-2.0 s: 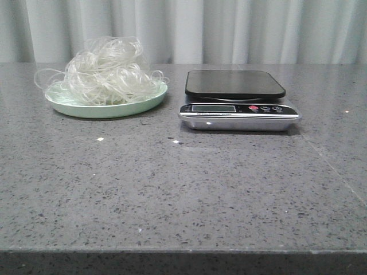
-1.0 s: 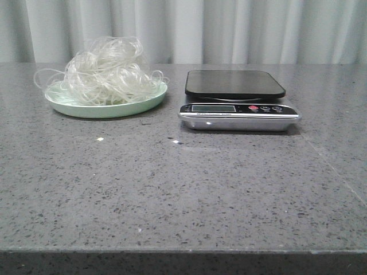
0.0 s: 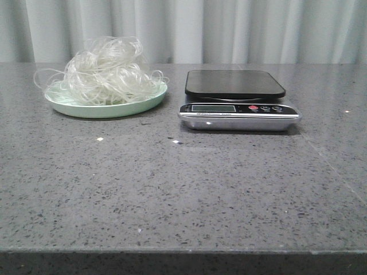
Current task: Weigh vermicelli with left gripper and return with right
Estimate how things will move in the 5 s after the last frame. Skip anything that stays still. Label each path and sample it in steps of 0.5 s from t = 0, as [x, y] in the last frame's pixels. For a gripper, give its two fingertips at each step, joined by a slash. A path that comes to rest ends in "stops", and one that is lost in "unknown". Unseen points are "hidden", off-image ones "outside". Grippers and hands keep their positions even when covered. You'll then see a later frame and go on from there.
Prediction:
white vermicelli bundle: [109, 76] [109, 76] [109, 76] [109, 77] [109, 79] [108, 81] [137, 33] [187, 12] [230, 41] [228, 59] [227, 56]
left gripper: outside outside outside outside outside [100, 63]/[124, 66] outside outside outside [221, 34]/[246, 37] outside

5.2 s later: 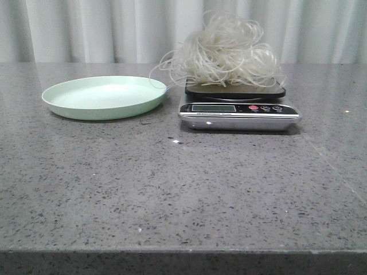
white vermicelli bundle: [227, 55] [227, 55] [227, 55] [227, 55] [227, 55] [226, 57] [225, 60] [225, 61] [227, 44] [186, 30] [109, 28]
right gripper: outside outside outside outside outside outside [214, 45]/[253, 45] [220, 48]/[244, 46] [222, 27]/[243, 24] outside outside

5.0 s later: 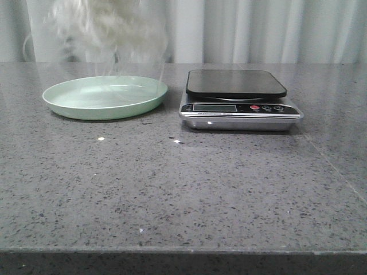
white vermicelli bundle: [109, 27] [106, 77] stops

